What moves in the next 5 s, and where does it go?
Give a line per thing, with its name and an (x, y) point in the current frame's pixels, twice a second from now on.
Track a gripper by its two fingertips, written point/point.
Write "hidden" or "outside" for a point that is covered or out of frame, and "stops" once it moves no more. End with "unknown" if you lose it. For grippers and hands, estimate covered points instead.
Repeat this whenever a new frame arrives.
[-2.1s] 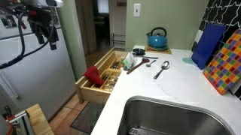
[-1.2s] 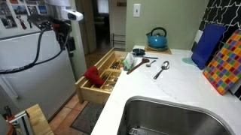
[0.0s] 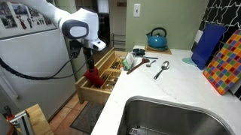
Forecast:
red towel: (94, 76) (94, 76) (94, 76) (94, 76) (94, 76) (94, 74) (94, 68) (99, 68) (104, 69) (110, 68) (116, 65)
gripper: (91, 72)/(88, 64) (96, 78)/(96, 70) (96, 84)/(98, 76) (97, 84)/(100, 77) (98, 82)/(99, 79) (101, 77)/(101, 76) (104, 64)/(104, 64) (109, 57)/(109, 57) (110, 56)/(110, 56) (113, 53)/(113, 53) (122, 51)/(122, 50)

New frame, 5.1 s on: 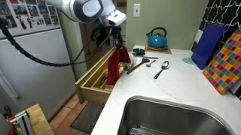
red towel: (117, 64) (127, 67) (130, 71) (131, 76) (129, 81) (130, 83) (134, 83) (137, 84) stops
gripper: (123, 51)/(123, 50) (140, 56)/(140, 55) (142, 58)/(141, 57) (146, 66)/(146, 66) (144, 78)/(144, 78) (149, 83)/(149, 82) (157, 85)/(157, 84) (160, 76)/(157, 70) (159, 65)/(154, 57) (155, 66)/(151, 58) (148, 68)/(146, 59)

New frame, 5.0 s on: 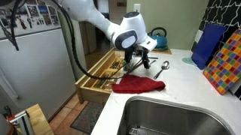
small metal spoon: (151, 63) (151, 63) (151, 63) (151, 63) (151, 63) (153, 62) (150, 60) (145, 65) (146, 67) (149, 68) (147, 70)
gripper: (148, 68)/(146, 59) (148, 68)/(147, 59) (148, 68)/(148, 62) (148, 68)/(148, 63) (148, 65)/(148, 65) (150, 63)/(150, 62) (148, 61)/(148, 61) (139, 67)/(139, 66) (146, 67)/(145, 66) (142, 67)/(142, 67) (140, 69)/(140, 69)

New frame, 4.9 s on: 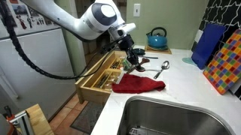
small metal spoon: (148, 70) (146, 70) (140, 75) (139, 80) (139, 83) stops
gripper: (140, 69)/(140, 69) (138, 69)/(138, 68) (130, 73)/(130, 73) (129, 79)/(130, 78) (129, 81)/(129, 80) (127, 83)/(130, 79) (127, 75)/(129, 66) (127, 77)/(128, 69) (131, 76)/(131, 69) (133, 78)/(132, 73) (134, 77)/(134, 76)

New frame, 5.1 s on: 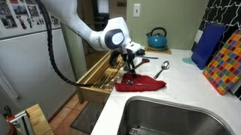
red towel: (139, 83) (143, 77) (145, 76) (145, 79) (143, 82) (142, 83) stops
small metal spoon: (139, 84) (142, 79) (144, 78) (143, 79) hidden hidden hidden (139, 82) stops
gripper: (135, 76)/(135, 75) (140, 68)/(140, 67) (141, 68)/(141, 67) (138, 74)/(138, 74) (135, 80)/(136, 80) (134, 84)/(134, 82) (135, 81)/(138, 75) (136, 79)/(139, 72) (139, 73)/(140, 65) (136, 75)/(135, 69) (135, 81)/(134, 75)

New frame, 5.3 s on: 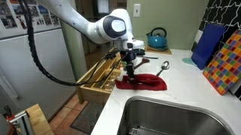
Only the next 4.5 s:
red towel: (141, 82) (141, 83) (141, 83) (141, 83) (141, 83) (141, 83) (142, 83) (142, 80) (140, 73) (135, 63)
gripper: (134, 84)/(133, 78) (130, 87)/(131, 82) (130, 87)/(131, 82) (138, 77)/(138, 70) (139, 84)/(138, 76) (140, 88)/(139, 79) (140, 88)/(139, 82) (140, 83)/(140, 81) (138, 75)/(138, 74) (133, 66)/(133, 65)

